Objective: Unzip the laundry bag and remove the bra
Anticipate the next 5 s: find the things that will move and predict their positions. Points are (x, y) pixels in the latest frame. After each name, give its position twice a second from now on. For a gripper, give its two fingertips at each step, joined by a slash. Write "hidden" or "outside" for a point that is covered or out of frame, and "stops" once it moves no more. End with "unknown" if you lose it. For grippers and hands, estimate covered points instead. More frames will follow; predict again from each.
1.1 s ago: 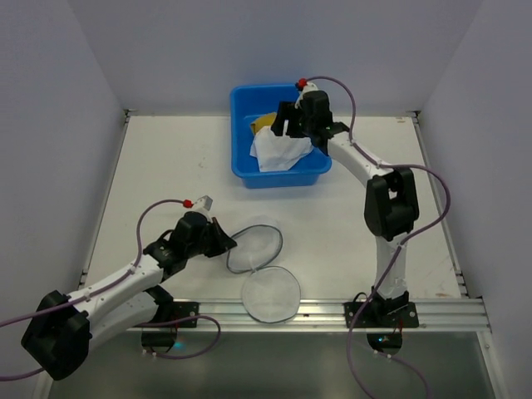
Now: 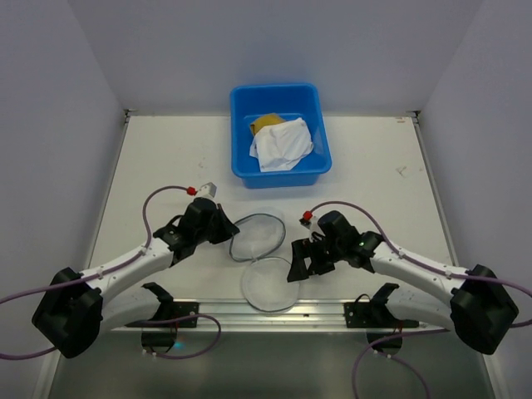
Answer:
white mesh laundry bag: (264, 260) (263, 252) (264, 235) (255, 226) (250, 221) (257, 214) (263, 212) (265, 213) (268, 216) (273, 226) (277, 234)
robot's left gripper: (238, 229)/(238, 229) (235, 226)/(235, 226) (233, 240)/(233, 240) (249, 248)/(249, 248) (229, 240)/(243, 235) (202, 233)/(218, 224) (208, 230)/(223, 222) (223, 221)/(227, 219) (244, 233)/(244, 233) (259, 246)/(259, 246) (259, 245)/(259, 245)
robot's right gripper: (288, 280)/(306, 274) (293, 288)/(293, 288) (304, 240)/(304, 240) (283, 217)/(284, 217) (283, 215)/(283, 215) (294, 217)/(294, 217) (298, 217)/(298, 217) (299, 220)/(299, 220) (294, 212)/(295, 212) (267, 213)/(267, 213) (252, 239)/(253, 238)

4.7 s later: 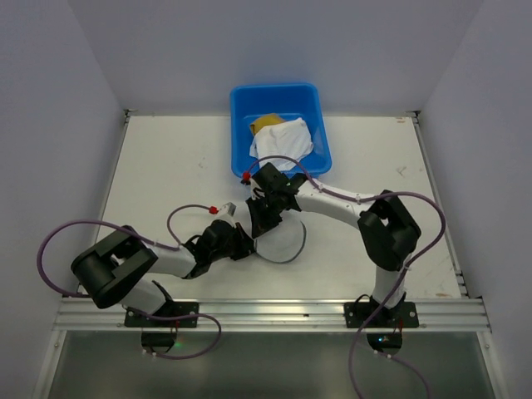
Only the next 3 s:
robot's left gripper: (260, 246)/(260, 246) (255, 245)/(255, 245) (246, 247)/(252, 245) (222, 223)/(244, 215) (162, 173)/(188, 160) (91, 170)/(126, 155) (73, 187)/(110, 170)
robot's right gripper: (254, 235)/(254, 235) (258, 236)/(262, 235) (249, 216)/(265, 213) (274, 185)/(297, 181) (377, 154)/(409, 162) (425, 186)/(465, 191) (432, 203)/(474, 207)

